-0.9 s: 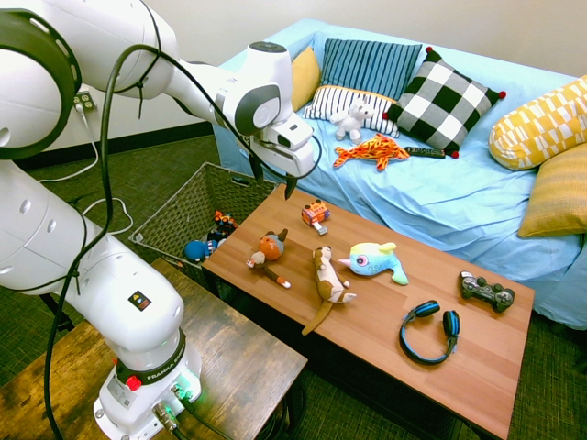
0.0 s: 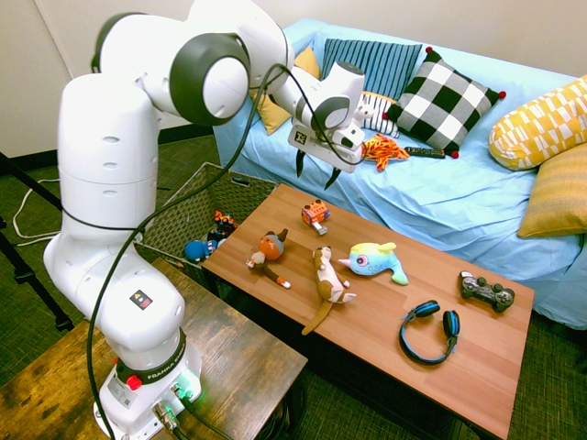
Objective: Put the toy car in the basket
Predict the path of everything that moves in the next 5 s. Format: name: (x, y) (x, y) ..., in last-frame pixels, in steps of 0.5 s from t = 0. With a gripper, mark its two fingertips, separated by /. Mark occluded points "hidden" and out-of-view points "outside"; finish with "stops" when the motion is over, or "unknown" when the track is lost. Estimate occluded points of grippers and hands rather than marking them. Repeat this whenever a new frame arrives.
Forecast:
orange toy car: (316, 215) (316, 215) (316, 215) (316, 215) (316, 215) (314, 217) (302, 189) (272, 174) (246, 179) (238, 181) (233, 181)
gripper: (326, 187)/(302, 175) (325, 201)/(305, 188) (322, 209)/(305, 195) (320, 218)/(303, 205) (321, 216)/(305, 204) (318, 216)/(308, 208) (317, 189)/(307, 183) (272, 160)/(260, 159) (249, 170)/(236, 172) (241, 173)/(228, 176) (236, 174)/(223, 177)

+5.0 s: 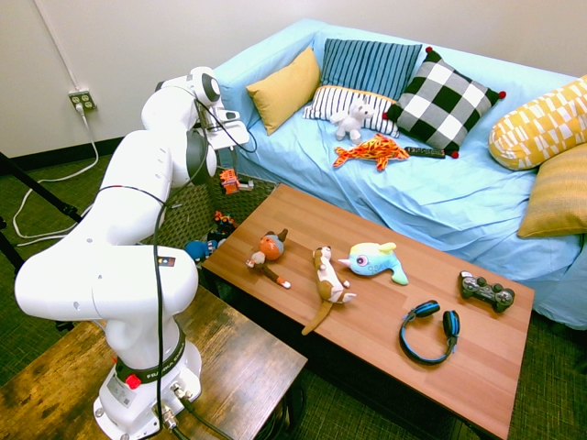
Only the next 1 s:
gripper: (236, 174)/(223, 177) (231, 161)/(220, 165) (229, 164)/(217, 168)

